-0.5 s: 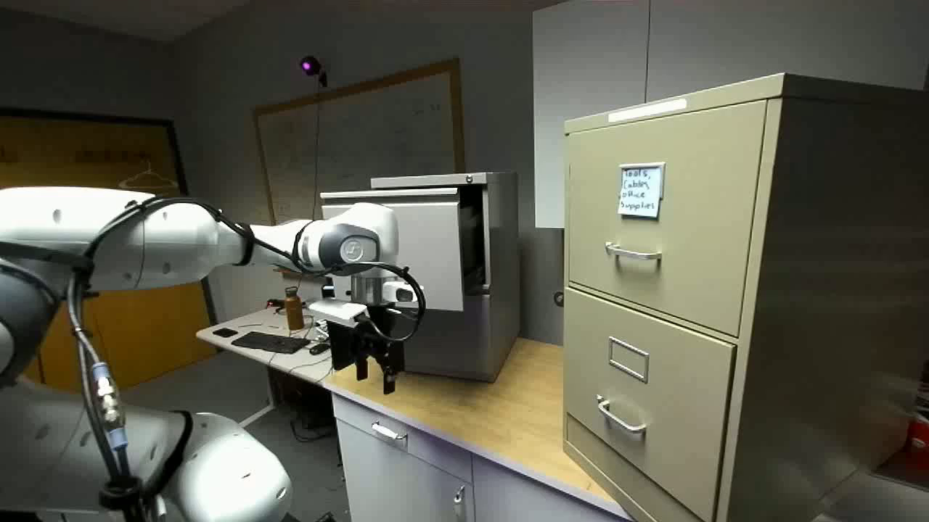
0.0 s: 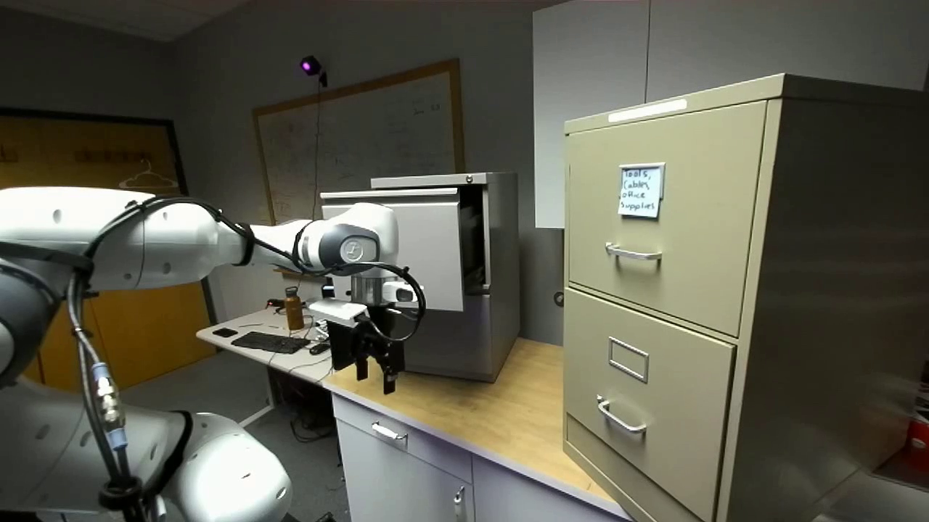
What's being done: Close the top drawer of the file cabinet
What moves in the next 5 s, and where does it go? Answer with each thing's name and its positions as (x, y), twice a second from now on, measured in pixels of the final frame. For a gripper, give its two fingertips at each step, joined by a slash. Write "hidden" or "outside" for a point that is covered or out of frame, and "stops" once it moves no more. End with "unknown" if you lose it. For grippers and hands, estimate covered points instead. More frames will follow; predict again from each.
gray file cabinet drawer: (402, 249) (402, 249) (402, 249) (402, 249) (402, 249) (402, 249) (402, 249) (403, 248) (415, 243) (422, 240) (427, 238)
gripper: (389, 392)/(364, 380) (389, 392)/(364, 380) (389, 392)/(364, 380) (396, 373)/(370, 362) (403, 329)/(381, 324) (390, 290)/(383, 290) (384, 252)/(383, 252) (387, 226)/(387, 226) (404, 225)/(404, 225) (422, 233)/(422, 233) (426, 231)/(426, 231)

